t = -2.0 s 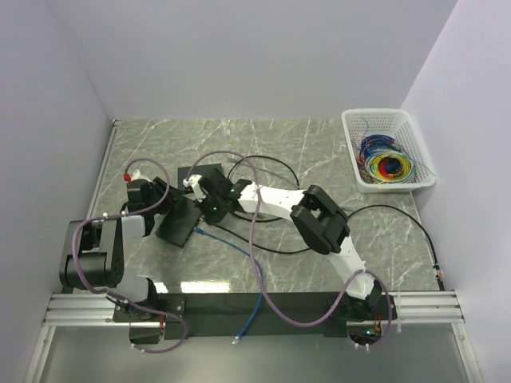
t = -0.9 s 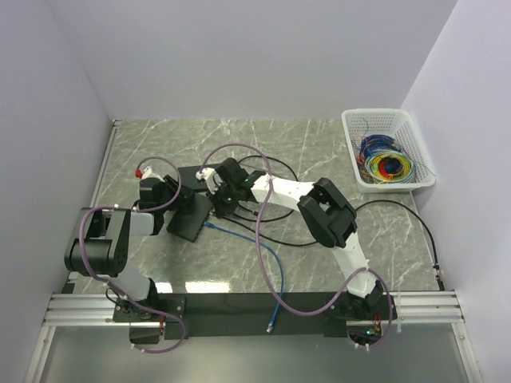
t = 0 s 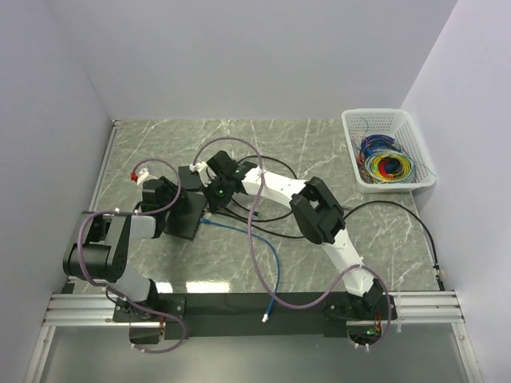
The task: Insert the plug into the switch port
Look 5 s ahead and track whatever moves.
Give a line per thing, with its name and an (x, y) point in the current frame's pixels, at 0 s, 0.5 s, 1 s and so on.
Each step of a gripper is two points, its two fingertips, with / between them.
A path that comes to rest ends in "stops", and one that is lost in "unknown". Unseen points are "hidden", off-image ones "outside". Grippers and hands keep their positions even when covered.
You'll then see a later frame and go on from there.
black network switch: (184, 215) (184, 220) (182, 224) (193, 229) stops
blue ethernet cable: (272, 248) (275, 249) (275, 258) (279, 269) stops
long black cable: (335, 221) (336, 223) (335, 223) (339, 232) stops
short black cable: (260, 190) (260, 190) (260, 190) (260, 190) (260, 190) (260, 190) (260, 189) (259, 192) (254, 197) stops
robot's left gripper: (179, 196)/(185, 191) (177, 203)/(185, 196) (177, 205)/(186, 198) (188, 212)/(196, 205) (177, 218)/(185, 210) (175, 219)/(183, 210) (175, 219)/(183, 211) (181, 199)/(188, 192) (192, 187)/(197, 183) (194, 186)/(197, 184) (191, 187)/(192, 187)
robot's right gripper: (210, 211)/(210, 211) (210, 215)/(210, 215) (198, 223)/(204, 213) (190, 195)/(198, 183) (202, 188)/(209, 180) (208, 196)/(214, 189) (213, 200)/(213, 200) (213, 203)/(213, 203) (202, 198)/(202, 198) (198, 198)/(198, 198) (198, 200)/(205, 193)

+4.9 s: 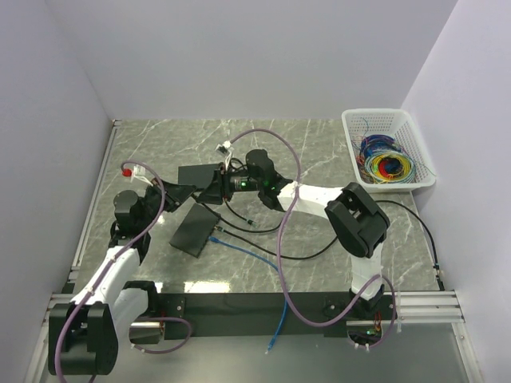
short black cable: (252, 199) (251, 200) (251, 200) (251, 200) (252, 201) (256, 209) (259, 221) stops
robot's left gripper: (194, 186)/(194, 186) (190, 194)/(190, 193) (189, 194)/(189, 193) (188, 193)/(189, 192) (188, 194)/(189, 192) (174, 210)/(183, 197) (170, 214)/(178, 201) (173, 215)/(180, 204) (176, 217)/(182, 206) stops
robot's right gripper: (197, 200)/(200, 196) (189, 204)/(197, 193) (190, 203)/(197, 194) (192, 205)/(196, 201) (193, 205)/(194, 203) (214, 220)/(215, 219) (216, 256)/(217, 255) (210, 254)/(211, 253) (210, 255)/(211, 253) (207, 255)/(208, 254) (206, 250)/(207, 249)

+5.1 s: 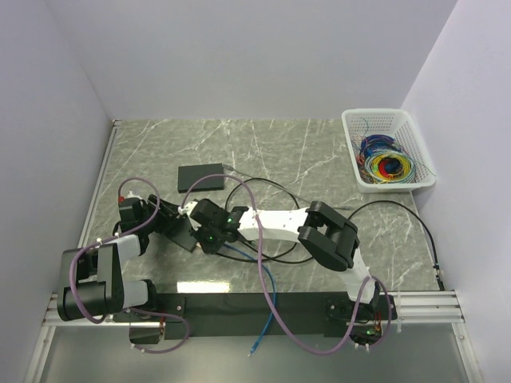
black network switch: (187, 226) (186, 226) (186, 226) (188, 225) (185, 222) (181, 216) (181, 215) (184, 215) (178, 220) (159, 249) (156, 253)
blue ethernet cable: (270, 274) (269, 274) (269, 274) (271, 272) (271, 267) (262, 266) (261, 264) (261, 264) (258, 271) (227, 307) (221, 314)
long black cable: (335, 235) (335, 235) (335, 235) (337, 234) (335, 232) (333, 231) (333, 231) (333, 231) (330, 233) (317, 255) (318, 256)
short black cable: (256, 222) (256, 222) (255, 222) (257, 221) (256, 219) (253, 217) (252, 217) (253, 218) (250, 223) (232, 247) (232, 252)
gray ethernet cable: (287, 192) (287, 192) (287, 192) (287, 192) (287, 192) (287, 192) (287, 192) (287, 193) (286, 195) (278, 218) (275, 220)
robot's left gripper: (176, 218)/(182, 208) (176, 218)/(182, 207) (177, 217)/(183, 207) (179, 216)/(186, 207) (177, 214)/(185, 205) (184, 216)/(191, 206) (173, 212)/(183, 200) (168, 222)/(178, 209) (169, 220)/(177, 207) (162, 225)/(170, 211) (162, 202)/(170, 188)
robot's right gripper: (206, 250)/(207, 249) (204, 252)/(206, 250) (204, 249)/(205, 248) (206, 247)/(207, 246) (203, 244)/(204, 242) (194, 238)/(198, 232) (192, 222)/(199, 213) (202, 198)/(210, 193) (199, 211)/(207, 206) (181, 250)/(187, 244) (216, 182)/(226, 179)

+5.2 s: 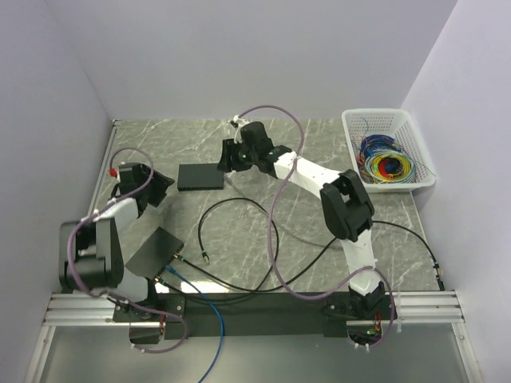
black network switch: (200, 177) (200, 176) (201, 177) (206, 180) (212, 182) (213, 180) stops
robot's left gripper: (165, 193)/(172, 180) (176, 185)/(182, 174) (185, 193)/(191, 183) (199, 201)/(206, 191) (201, 201)/(208, 190) (204, 197)/(210, 187) (204, 194)/(211, 184) (206, 171)/(212, 162) (222, 168)/(229, 161) (228, 167)/(232, 163) (232, 164)/(233, 164)
robot's right gripper: (218, 169)/(228, 168) (217, 186)/(227, 185) (212, 174)/(222, 174) (217, 171)/(227, 170) (228, 175)/(239, 172) (235, 191)/(244, 189) (237, 190)/(237, 190) (240, 182)/(240, 182) (234, 176)/(234, 176) stops

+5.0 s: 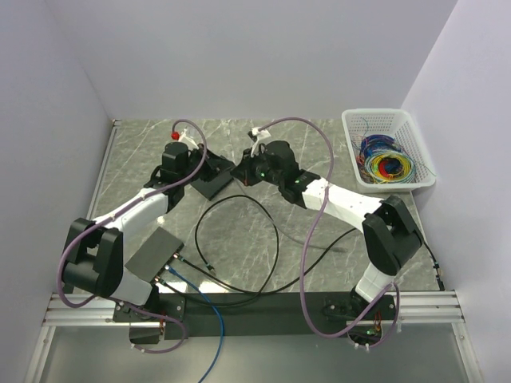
gray ethernet cable: (276, 226) (279, 223) (278, 223) (277, 220) (277, 221) (278, 225) (279, 231) (279, 237) (275, 234) stops
robot's left gripper: (232, 164)/(232, 164) (239, 155)/(239, 155) (239, 155)/(239, 155) (238, 152)/(238, 152) (239, 152)/(239, 152) (239, 155)/(241, 154) (199, 156)/(210, 148) (184, 169)/(193, 160) (190, 168)/(199, 161) (194, 167)/(203, 161) (196, 168)/(204, 162)
robot's right gripper: (232, 173)/(232, 173) (238, 159)/(241, 158) (237, 161)/(238, 160) (236, 165)/(237, 164) (235, 165)/(236, 164) (237, 168)/(237, 168) (227, 182)/(228, 181) (233, 202)/(235, 202) (228, 200)/(229, 199) stops

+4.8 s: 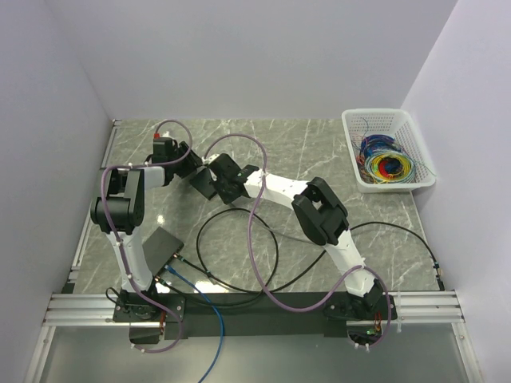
robot's left gripper: (196, 168)/(204, 162) (198, 169)/(206, 163) (199, 169)/(207, 164) (199, 170)/(206, 164) (197, 172)/(205, 167) (197, 173)/(205, 167) (198, 173)/(205, 167) (200, 174)/(207, 170) stops

